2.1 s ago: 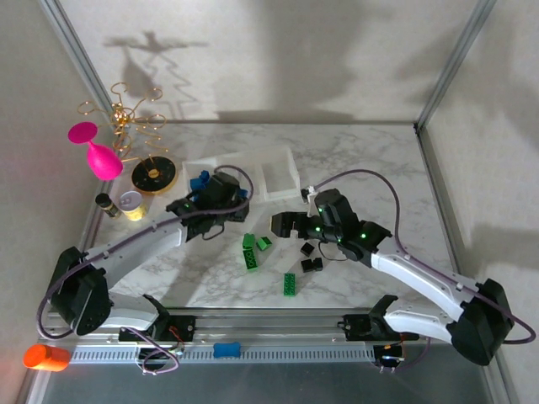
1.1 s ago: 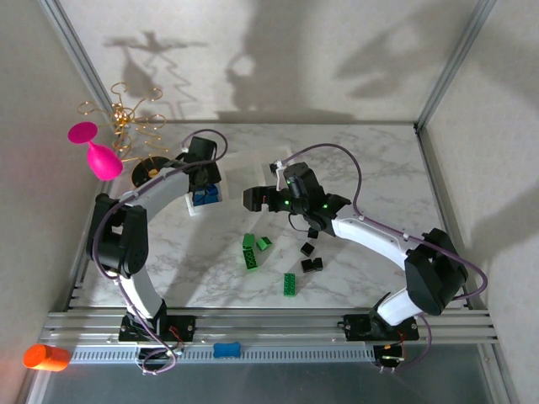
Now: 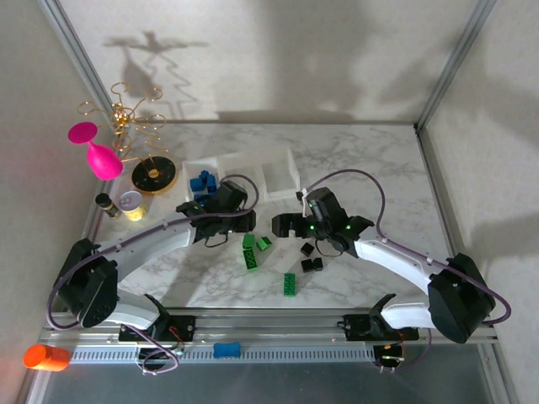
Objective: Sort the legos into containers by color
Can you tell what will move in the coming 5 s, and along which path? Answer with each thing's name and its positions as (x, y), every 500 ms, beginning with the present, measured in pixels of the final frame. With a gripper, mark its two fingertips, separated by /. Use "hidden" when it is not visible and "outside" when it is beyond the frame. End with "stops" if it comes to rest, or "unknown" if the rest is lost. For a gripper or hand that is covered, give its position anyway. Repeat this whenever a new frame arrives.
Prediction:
small green lego brick: (248, 242) hidden hidden hidden hidden hidden (239, 177) stops
robot's left gripper: (234, 218)/(250, 219) (241, 237)/(255, 238) (244, 239)/(254, 240) (242, 233)/(250, 234) (237, 194)/(246, 194) (234, 169)/(242, 168) (232, 168)/(244, 165) (228, 167)/(241, 165) (229, 216)/(245, 214) (239, 254)/(258, 252) (242, 265)/(257, 264)
robot's right gripper: (274, 225)/(299, 224) (280, 233)/(305, 233) (280, 233)/(305, 232) (280, 232)/(304, 231) (275, 215)/(300, 215) (266, 201)/(290, 202) (264, 200)/(288, 202) (264, 201)/(288, 201) (266, 228)/(290, 224) (275, 246)/(299, 242) (277, 244)/(302, 241)

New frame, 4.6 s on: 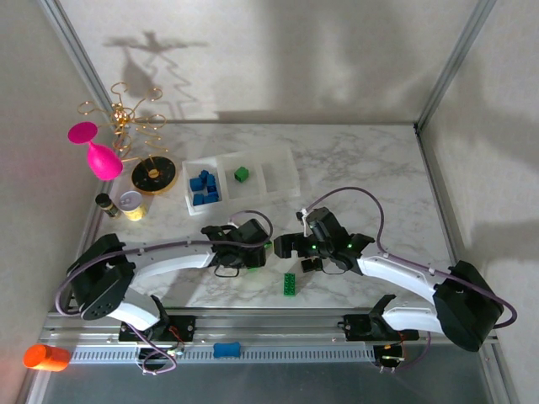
long green lego brick: (250, 260) hidden hidden hidden hidden hidden hidden (237, 189) hidden (237, 189) (237, 189)
robot's left gripper: (239, 258)/(259, 257) (242, 264)/(256, 264) (244, 262)/(253, 262) (244, 243)/(253, 243) (229, 186)/(238, 184) (234, 172)/(242, 170) (233, 173)/(243, 172) (230, 168)/(242, 167) (241, 207)/(255, 209) (255, 232)/(270, 238) (257, 240)/(270, 245)
robot's right gripper: (276, 245)/(300, 242) (277, 244)/(302, 241) (277, 244)/(302, 241) (274, 235)/(299, 232) (273, 215)/(298, 215) (271, 212)/(295, 213) (271, 211)/(296, 212) (278, 204)/(302, 206) (287, 218)/(311, 221) (292, 226)/(316, 230) (294, 225)/(318, 229)

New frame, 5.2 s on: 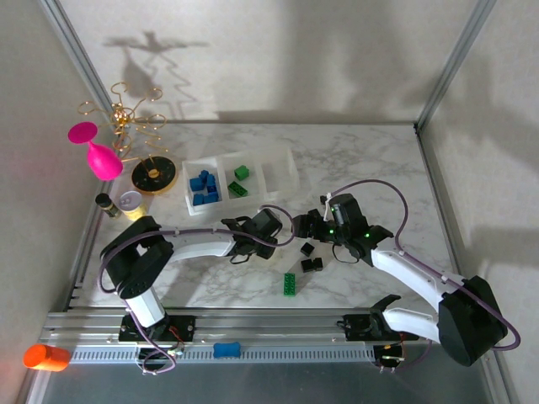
robot's left gripper: (258, 240)/(270, 245) (260, 239)/(268, 243) (251, 210)/(260, 212) (237, 169)/(246, 168) (237, 173)/(249, 172) (235, 164)/(249, 162) (252, 197)/(269, 198) (274, 260)/(292, 267) (280, 278)/(299, 287) (278, 277)/(291, 284) (275, 277)/(285, 282)
robot's right gripper: (294, 225)/(318, 229) (295, 226)/(319, 230) (292, 219)/(314, 222) (286, 205)/(308, 208) (286, 205)/(308, 208) (285, 202)/(307, 206) (296, 210)/(319, 215) (308, 233)/(333, 240) (313, 237)/(337, 246) stops

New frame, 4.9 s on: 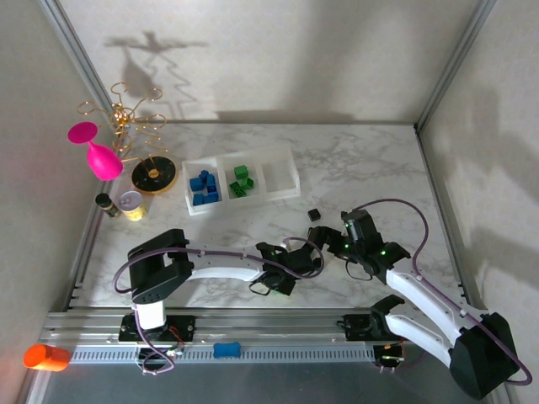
long green lego brick: (282, 284) hidden hidden hidden (237, 179) hidden hidden (237, 179) stops
robot's left gripper: (277, 278)/(286, 283) (261, 246)/(271, 248) (240, 175)/(249, 174) (236, 172)/(246, 171) (235, 168)/(247, 166) (236, 183)/(254, 181) (233, 203)/(262, 202) (232, 202)/(261, 200) (232, 203)/(261, 201) (229, 201)/(258, 199) (219, 193)/(249, 189)
robot's right gripper: (312, 238)/(336, 247) (305, 227)/(328, 234) (293, 209)/(315, 215) (293, 208)/(315, 213) (297, 204)/(321, 209) (303, 209)/(330, 213) (301, 211)/(323, 211) (304, 216)/(320, 215) (308, 216)/(318, 215) (303, 205)/(311, 204) (281, 181)/(289, 179)

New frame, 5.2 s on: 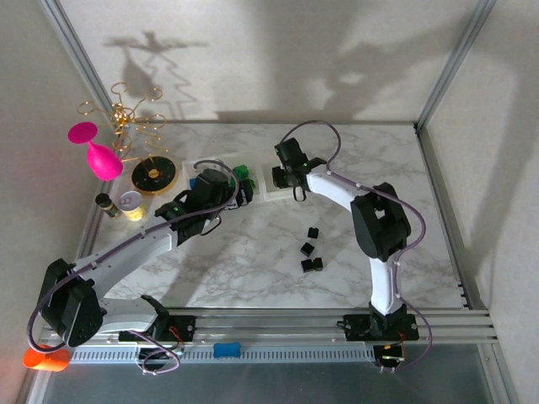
small black lego brick: (312, 233) (312, 233) hidden hidden hidden hidden hidden hidden (279, 177) stops
robot's left gripper: (215, 191)/(245, 185) (214, 190)/(244, 184) (223, 195)/(252, 191) (238, 211)/(266, 211) (238, 214)/(267, 214) (238, 214)/(266, 214) (233, 202)/(263, 200) (217, 191)/(246, 185) (217, 190)/(245, 185) (232, 198)/(260, 197) (239, 221)/(267, 223)
robot's right gripper: (279, 178)/(287, 177) (273, 173)/(286, 171) (284, 182)/(299, 181) (302, 216)/(321, 217) (306, 230)/(321, 231) (309, 229)/(317, 229) (289, 187)/(298, 187) (278, 169)/(286, 168) (271, 163)/(284, 161) (282, 173)/(297, 173) (298, 217)/(316, 218)

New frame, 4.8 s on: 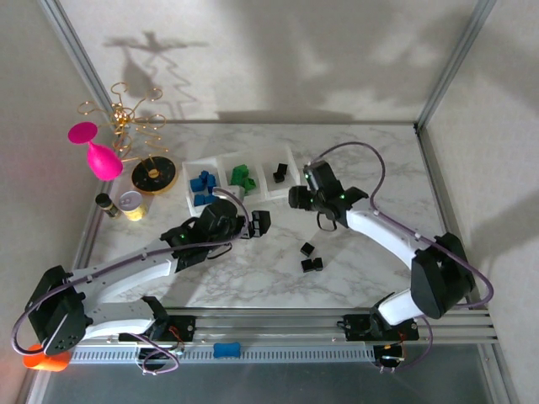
small black lego brick: (307, 249) (307, 249) hidden hidden hidden hidden hidden hidden hidden (280, 173) (280, 173)
robot's left gripper: (238, 212)/(266, 214) (239, 227)/(267, 230) (236, 227)/(264, 229) (234, 226)/(263, 228) (234, 226)/(262, 227) (224, 213)/(253, 211) (215, 198)/(243, 193) (217, 196)/(245, 191) (231, 203)/(258, 202) (234, 221)/(261, 224) (239, 228)/(266, 232)
robot's right gripper: (294, 196)/(311, 197) (298, 240)/(317, 242) (301, 247)/(319, 247) (302, 247)/(317, 246) (301, 244)/(313, 243) (285, 196)/(297, 196) (276, 168)/(287, 167) (270, 163)/(286, 161) (285, 176)/(304, 175) (304, 231)/(324, 231) (315, 259)/(332, 261)

